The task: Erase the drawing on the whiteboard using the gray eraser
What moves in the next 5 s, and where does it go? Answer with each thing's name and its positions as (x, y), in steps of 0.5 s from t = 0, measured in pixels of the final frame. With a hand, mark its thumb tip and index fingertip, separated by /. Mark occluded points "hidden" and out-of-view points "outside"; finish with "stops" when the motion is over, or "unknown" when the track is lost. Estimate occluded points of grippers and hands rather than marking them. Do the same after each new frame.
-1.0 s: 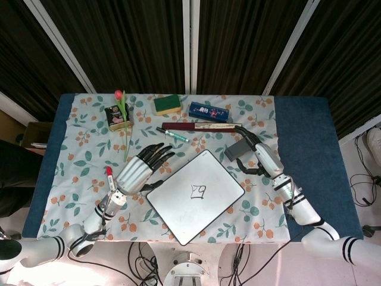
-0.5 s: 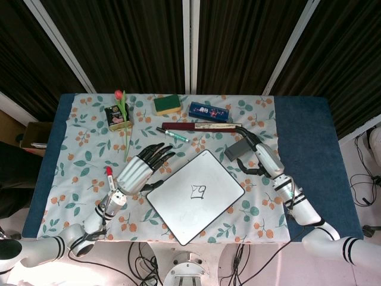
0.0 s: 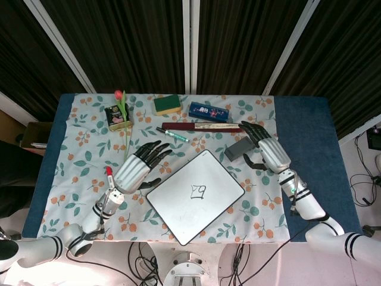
gray eraser: (239, 148) (239, 148) (239, 148) (239, 148) (239, 148) (239, 149) (238, 148) (230, 164) (218, 193) (205, 201) (197, 186)
left robot hand: (161, 179)/(172, 151) (156, 178)/(167, 149) (156, 179)/(167, 151) (153, 178)/(165, 150) (150, 177)/(161, 149) (149, 176)/(160, 148) (147, 175)/(157, 147) (134, 170)/(141, 141) (117, 167)/(122, 137) (107, 167)/(109, 136) (104, 167)/(105, 136)
right robot hand: (244, 154)/(239, 125) (263, 151)/(247, 129) (260, 154)/(245, 132) (248, 156)/(234, 135) (242, 156)/(228, 137) (241, 156)/(230, 141) (240, 155)/(231, 141) (235, 169)/(223, 157) (224, 197)/(210, 187) (212, 205)/(197, 196) (203, 190)/(189, 180)

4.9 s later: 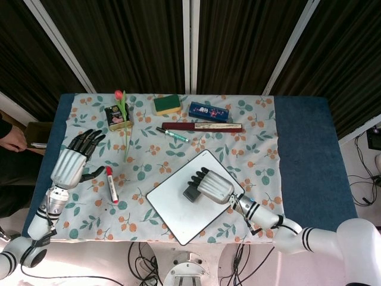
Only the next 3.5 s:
gray eraser: (196, 188) (199, 178) (189, 198) (185, 210) (189, 184) (215, 157) (257, 143) (258, 150)
right robot hand: (202, 192)/(188, 183) (206, 181)/(192, 170) (196, 203)/(181, 193) (192, 214)/(176, 204) (196, 188)/(181, 177) (220, 163)/(208, 150) (261, 152)/(250, 134) (261, 159)/(247, 136)

